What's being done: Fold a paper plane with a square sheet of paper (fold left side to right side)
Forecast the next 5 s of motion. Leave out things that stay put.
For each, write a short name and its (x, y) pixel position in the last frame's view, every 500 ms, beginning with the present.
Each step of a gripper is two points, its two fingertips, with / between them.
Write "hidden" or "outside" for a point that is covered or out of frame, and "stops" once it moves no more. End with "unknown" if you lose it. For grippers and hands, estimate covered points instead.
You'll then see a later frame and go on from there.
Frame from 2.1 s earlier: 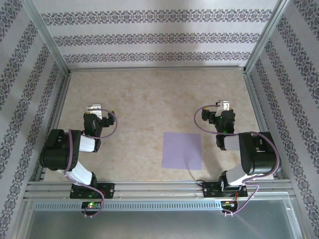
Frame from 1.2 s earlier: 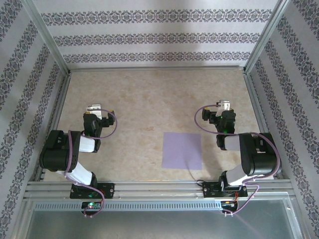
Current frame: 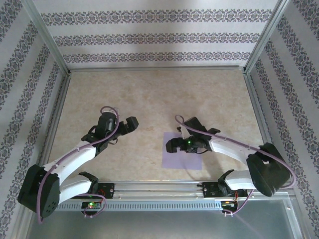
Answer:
purple paper sheet: (182, 150) (172, 141) (165, 132) (165, 132) (165, 132) (166, 132) (166, 131) (165, 131) (165, 131) (167, 127) (170, 121)
robot's left gripper: (123, 127)/(136, 121) (117, 122)/(132, 116) (123, 123)/(136, 118) (151, 137)/(158, 135) (153, 138)/(159, 137) (153, 140)/(158, 139) (155, 140)/(159, 138) (155, 138)/(161, 136) (141, 124)/(152, 121) (126, 127)/(135, 121) (132, 122)/(138, 118)
robot's right gripper: (168, 149)/(182, 150) (157, 140)/(170, 140) (158, 121)/(172, 121) (176, 122)/(192, 122) (170, 121)/(186, 119) (168, 124)/(183, 121) (164, 131)/(177, 128) (167, 132)/(172, 131) (169, 132)/(172, 132) (168, 130)/(172, 130) (168, 123)/(171, 123)

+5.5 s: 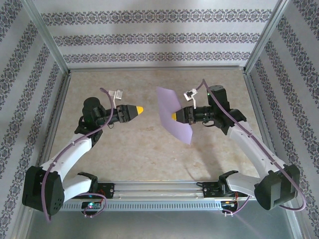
purple paper sheet: (173, 115) (166, 118) (161, 118) (160, 121) (156, 132) (156, 130) (157, 131) (161, 131) (164, 131) stops
robot's left gripper: (140, 109)/(143, 109) (150, 110)/(152, 113) (152, 112)/(152, 112) (151, 117)/(151, 117) (146, 129)/(146, 129) (145, 127)/(145, 127) (145, 127)/(149, 126) (150, 126)/(155, 125) (158, 126)/(163, 125) (161, 127)/(162, 127) (161, 128)/(161, 128)
robot's right gripper: (172, 117)/(173, 116) (166, 120)/(167, 119) (165, 117)/(166, 116) (174, 114)/(183, 114) (179, 123)/(183, 125) (172, 128)/(172, 128) (169, 130)/(170, 131) (169, 130)/(171, 131) (169, 130)/(170, 131) (169, 130)/(170, 131) (170, 123)/(174, 124)

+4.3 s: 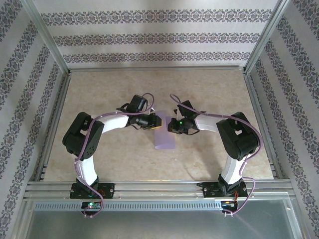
robot's left gripper: (160, 126)/(162, 125) (162, 128)/(162, 128) (161, 128)/(162, 128) (163, 127)/(163, 127) (162, 127)/(163, 126) (154, 126)/(161, 124) (156, 131)/(164, 129) stops
robot's right gripper: (169, 130)/(170, 131) (168, 128)/(170, 128) (171, 126)/(177, 128) (165, 128)/(169, 130) (166, 130)/(167, 130) (170, 131)/(170, 132) (171, 132)/(171, 132) (171, 129)/(174, 131) (186, 123)/(191, 125) (187, 126)/(192, 127) (181, 130)/(181, 130)

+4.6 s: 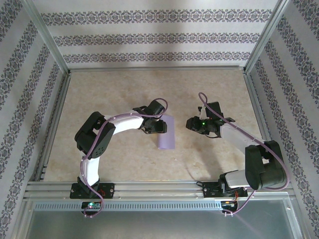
robot's left gripper: (158, 132)/(164, 131) (158, 132)/(164, 132) (158, 132)/(164, 132) (157, 131)/(165, 131) (158, 117)/(162, 117) (165, 130)/(165, 130) (161, 134)/(161, 134) (158, 135)/(158, 135) (150, 133)/(151, 133) (161, 130)/(161, 130) (161, 134)/(161, 134)
robot's right gripper: (187, 126)/(192, 128) (178, 132)/(178, 132) (170, 133)/(171, 134) stops

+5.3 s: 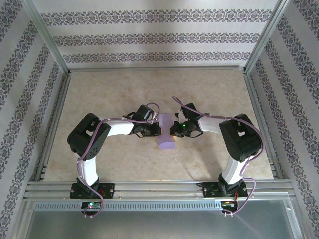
robot's left gripper: (161, 134)/(161, 134) (161, 134)/(161, 134) (161, 133)/(161, 133) (160, 134)/(160, 134) (157, 141)/(158, 141) (156, 147)/(156, 147) (155, 152)/(155, 152) (153, 140)/(153, 140) (158, 141)/(158, 141) (160, 142)/(160, 142) (162, 142)/(162, 142)
robot's right gripper: (171, 135)/(171, 135) (169, 129)/(170, 129) (162, 126)/(163, 126) (163, 127)/(163, 127) (163, 128)/(163, 128) (162, 129)/(162, 129) (162, 129)/(162, 129) (162, 129)/(162, 129) (162, 129)/(162, 129) (162, 127)/(162, 127) (168, 122)/(168, 122)

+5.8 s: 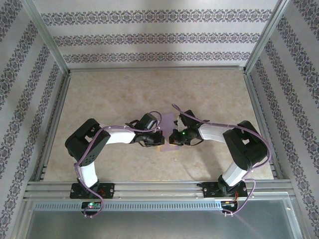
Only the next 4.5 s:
robot's left gripper: (164, 143)/(164, 143) (164, 134)/(164, 134) (163, 134)/(163, 134) (162, 131)/(163, 131) (158, 118)/(158, 118) (154, 117)/(155, 117) (165, 122)/(165, 122) (165, 120)/(165, 120) (164, 118)/(164, 118) (158, 110)/(158, 110)

